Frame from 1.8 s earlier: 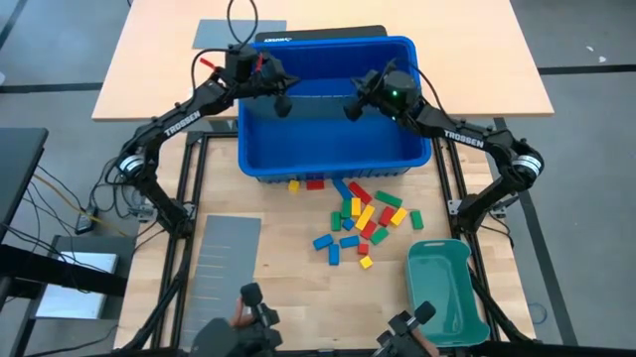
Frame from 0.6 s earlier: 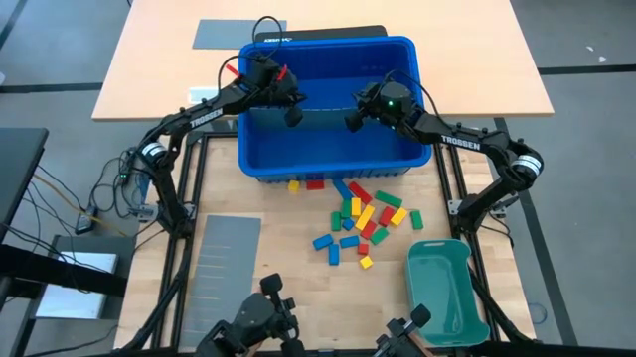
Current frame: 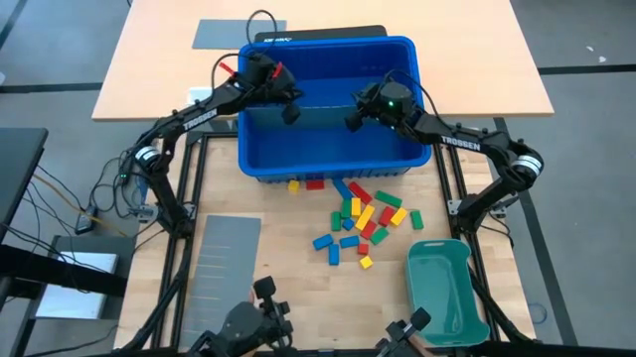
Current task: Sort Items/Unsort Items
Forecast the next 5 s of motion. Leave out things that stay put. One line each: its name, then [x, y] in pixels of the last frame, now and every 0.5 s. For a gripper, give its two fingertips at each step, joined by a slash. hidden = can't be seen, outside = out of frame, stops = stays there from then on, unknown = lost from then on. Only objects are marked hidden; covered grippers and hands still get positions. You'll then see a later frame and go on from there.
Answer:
gray slotted divider panel: [223, 282] [223, 282] [223, 282] [223, 282] [223, 282] [223, 282] [223, 282] [232, 301] [235, 306] stops
robot's left gripper: [303, 92]/[303, 92] [298, 119]/[298, 119] [290, 169]/[290, 169] [275, 223]/[275, 223] [258, 279]/[258, 279] [245, 324]/[245, 324] [232, 333]/[231, 333] outside outside outside outside
robot's right gripper: [351, 92]/[351, 92] [341, 111]/[341, 111] [323, 162]/[323, 162] [323, 205]/[323, 205] [330, 235]/[330, 235] [339, 258]/[339, 258] [346, 269]/[346, 269] [347, 270]/[347, 270] [347, 270]/[347, 270] [347, 272]/[347, 272] [349, 277]/[349, 277]

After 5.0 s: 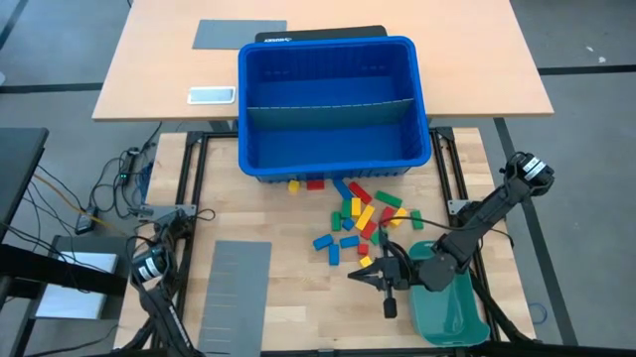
gray slotted divider panel: [235, 306] [235, 306] [235, 306] [235, 306] [235, 306] [235, 306] [235, 309] [231, 316] [226, 317] [226, 303] [226, 302]
robot's left gripper: outside outside outside outside outside outside outside outside outside [245, 352]/outside [245, 350]/outside
robot's right gripper: [349, 277]/[349, 277] [355, 292]/[355, 292] [355, 293]/[355, 293] [352, 288]/[352, 288] [351, 285]/[351, 285] [351, 285]/[351, 285] [351, 285]/[351, 285] [351, 285]/[351, 285] [350, 285]/[350, 285] [314, 264]/[314, 257] [300, 271]/[301, 262]

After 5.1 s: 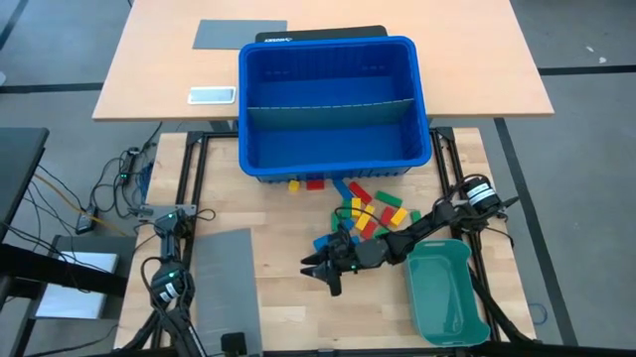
robot's left gripper: [246, 351]/outside outside outside outside outside outside outside outside outside stops
robot's right gripper: [300, 271]/[301, 262] [302, 277]/[302, 268] [302, 278]/[302, 270] [302, 278]/[302, 270] [302, 278]/[302, 270] [300, 268]/[301, 260] [299, 265]/[301, 256] [279, 284]/[282, 275] [269, 293]/[273, 284] [268, 281]/[272, 274] [265, 278]/[270, 271]

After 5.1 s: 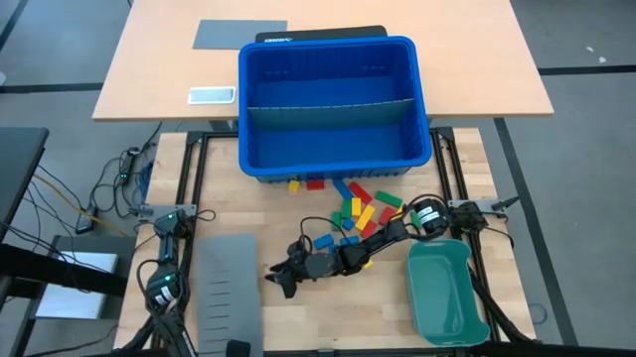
gray slotted divider panel: [229, 305] [223, 305] [221, 305] [221, 305] [221, 305] [221, 305] [221, 306] [224, 306] [233, 305] [253, 270] [277, 226]
robot's left gripper: outside outside outside outside outside outside outside outside outside [273, 350]/[273, 350] [292, 335]/[292, 336]
robot's right gripper: [265, 277]/[269, 270] [258, 279]/[263, 271] [254, 274]/[259, 265] [243, 288]/[245, 275] [243, 279]/[247, 270] [235, 277]/[239, 269] [236, 276]/[238, 272] [236, 275]/[236, 275] [238, 268]/[238, 268] [251, 240]/[251, 240] [276, 209]/[276, 209]

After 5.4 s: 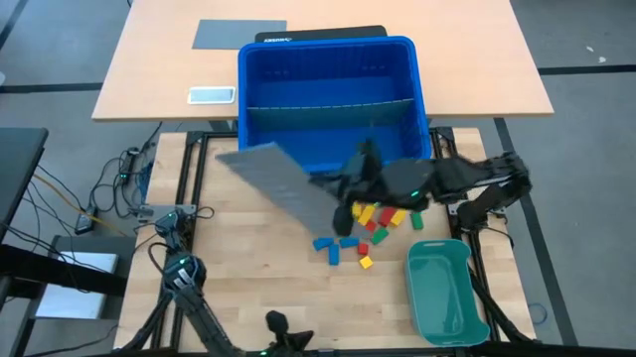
gray slotted divider panel: [295, 191] [329, 162] [359, 135] [376, 116] [378, 104] [374, 85] [369, 71] [364, 64] [360, 70] [358, 71] [347, 76]
robot's left gripper: [315, 332]/[315, 332] [361, 332]/[361, 332] [403, 320]/[403, 320] [401, 282]/[401, 282] [385, 226]/[385, 226] [356, 171]/[356, 171] [349, 145]/[349, 145] [368, 146]/[368, 146] [360, 149]/[359, 150] [326, 129]/[326, 130] [300, 123]/[300, 123]
robot's right gripper: [314, 176]/[314, 176] [357, 148]/[357, 148] [396, 123]/[396, 123] [410, 107]/[410, 107] [410, 99]/[410, 99] [404, 81]/[404, 81] [400, 60]/[400, 60] [387, 56]/[387, 56] [382, 58]/[382, 58] [376, 56]/[376, 56] [345, 58]/[345, 58]

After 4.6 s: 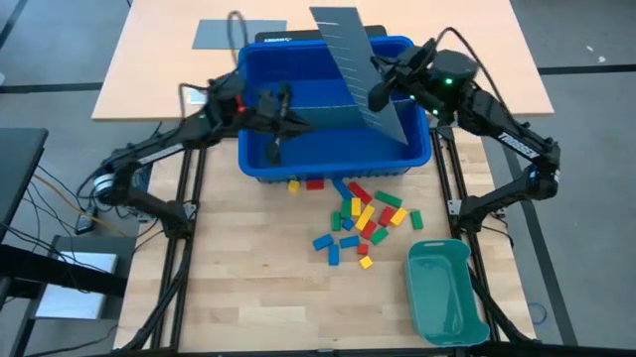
gray slotted divider panel: [358, 71] [344, 77] [330, 84] [321, 89] [317, 92] [314, 95] [308, 92] [299, 77] [290, 63] [284, 56] [301, 71]
robot's left gripper: [315, 126]/[315, 126] [300, 124]/[300, 124] [300, 107]/[303, 118] [297, 96]/[299, 113] [296, 104]/[295, 122] [298, 119]/[297, 122] [297, 93]/[297, 94] [280, 69]/[280, 69] [265, 63]/[265, 63] [265, 63]/[265, 63] [283, 71]/[283, 71]
robot's right gripper: [372, 57]/[372, 57] [344, 58]/[344, 58] [357, 72]/[357, 72] [355, 87]/[355, 87] [351, 96]/[351, 96] [344, 96]/[344, 96] [370, 68]/[377, 62] [360, 125]/[363, 114] [343, 145]/[340, 139] [336, 131]/[335, 125] [342, 115]/[348, 106]

